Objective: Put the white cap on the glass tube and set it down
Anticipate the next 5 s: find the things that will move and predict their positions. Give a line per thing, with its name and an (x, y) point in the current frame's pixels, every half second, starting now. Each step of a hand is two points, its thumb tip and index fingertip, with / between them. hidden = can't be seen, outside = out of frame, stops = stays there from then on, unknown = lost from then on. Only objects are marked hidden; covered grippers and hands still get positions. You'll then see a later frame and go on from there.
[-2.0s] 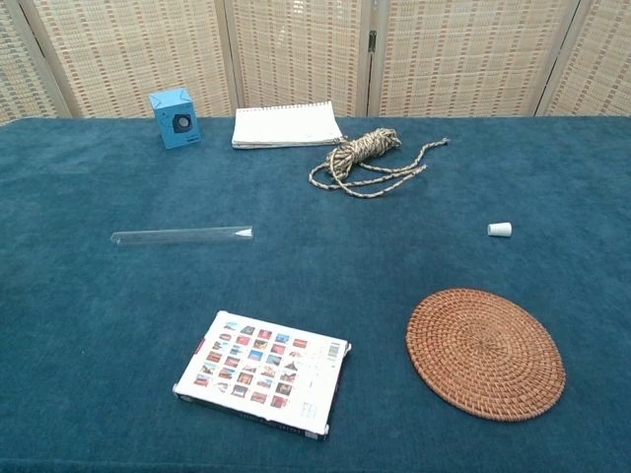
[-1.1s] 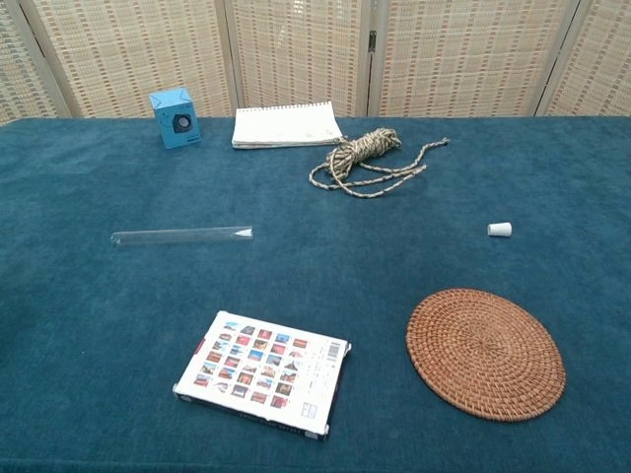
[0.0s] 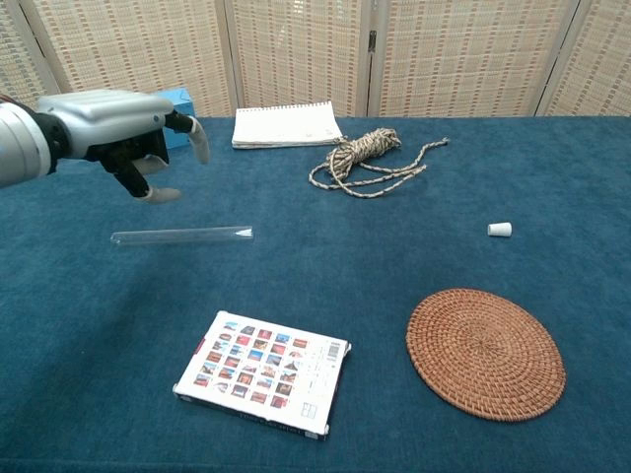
clear glass test tube: (182, 236) (182, 236) (182, 236) (182, 237) (180, 242) (180, 243) (178, 241) (175, 235) (169, 205) (165, 191) (162, 201)
left robot hand: (178, 194)/(205, 161) (197, 227)/(216, 202) (187, 242)/(200, 225) (191, 248)/(202, 231) (193, 248)/(200, 235) (190, 252)/(196, 237) (188, 249)/(193, 236) (184, 241)/(190, 229) (174, 213)/(182, 199) (169, 199)/(175, 184) (166, 210)/(174, 193)
right robot hand: outside outside outside outside outside outside outside outside outside (629, 153)/(607, 161) (592, 183)/(547, 197)

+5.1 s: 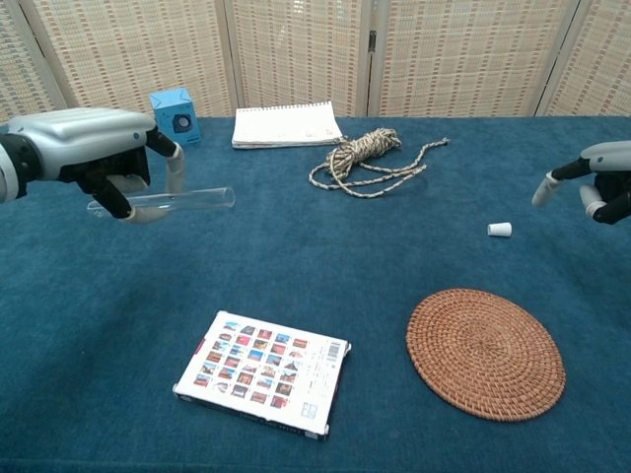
clear glass test tube: (162, 203) (160, 210) (159, 215) (158, 217) (155, 217) (154, 218) (154, 225) (155, 231) (155, 234) stops
small white cap: (500, 230) (499, 229) (494, 228) (482, 225) stops
left robot hand: (166, 212)/(174, 195) (164, 219)/(172, 202) (164, 225)/(172, 208) (163, 227)/(172, 211) (161, 227)/(168, 210) (160, 228)/(167, 210) (159, 235)/(168, 217) (160, 241)/(168, 223) (160, 243)/(168, 226) stops
right robot hand: (585, 189)/(535, 204) (559, 208)/(520, 224) (541, 212)/(508, 229) (528, 198)/(493, 216) (525, 183)/(489, 193) (525, 155)/(495, 127) (507, 176)/(484, 149) (499, 212)/(487, 192) (492, 225)/(483, 208) (483, 225)/(477, 213) (477, 223)/(472, 213)

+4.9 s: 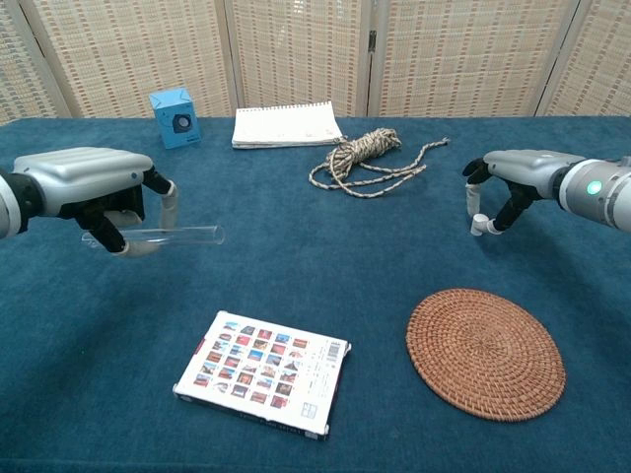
clear glass test tube: (153, 237) (157, 233) (183, 205) (224, 184) (252, 175) (260, 173) (265, 172) (264, 175) (264, 179) (259, 180) (238, 191)
small white cap: (479, 225) (474, 213) (444, 151) (392, 88) (349, 84) (335, 92) (329, 96) (329, 101) (321, 108) (335, 134) (314, 164)
left robot hand: (158, 246)/(167, 230) (161, 241)/(169, 224) (186, 212)/(192, 196) (226, 191)/(230, 177) (253, 184)/(257, 169) (262, 180)/(264, 166) (267, 179)/(269, 164) (267, 181)/(269, 166) (270, 184)/(272, 170) (266, 185)/(269, 172) (242, 198)/(246, 185)
right robot hand: (478, 226)/(473, 216) (472, 213)/(468, 203) (444, 149)/(440, 137) (394, 84)/(390, 70) (352, 80)/(348, 64) (338, 88)/(333, 73) (333, 92)/(329, 77) (333, 97)/(328, 82) (325, 103)/(320, 89) (323, 114)/(348, 101) (351, 107)/(368, 93)

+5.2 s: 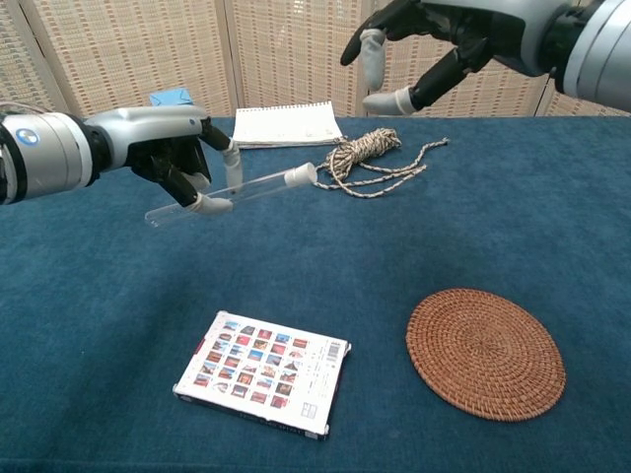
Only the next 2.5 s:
clear glass test tube: (228, 196) (210, 220) (238, 241) stops
small white cap: (301, 175) (286, 227) (303, 260) (305, 253) stops
left robot hand: (231, 205)/(235, 191) (219, 228)/(225, 214) (237, 246)/(244, 234) (216, 220)/(232, 199) (113, 165)/(135, 136) (3, 143)/(28, 106)
right robot hand: (365, 102)/(374, 88) (431, 94)/(437, 80) (462, 105)/(469, 92) (500, 105)/(503, 96) (548, 101)/(548, 96) outside

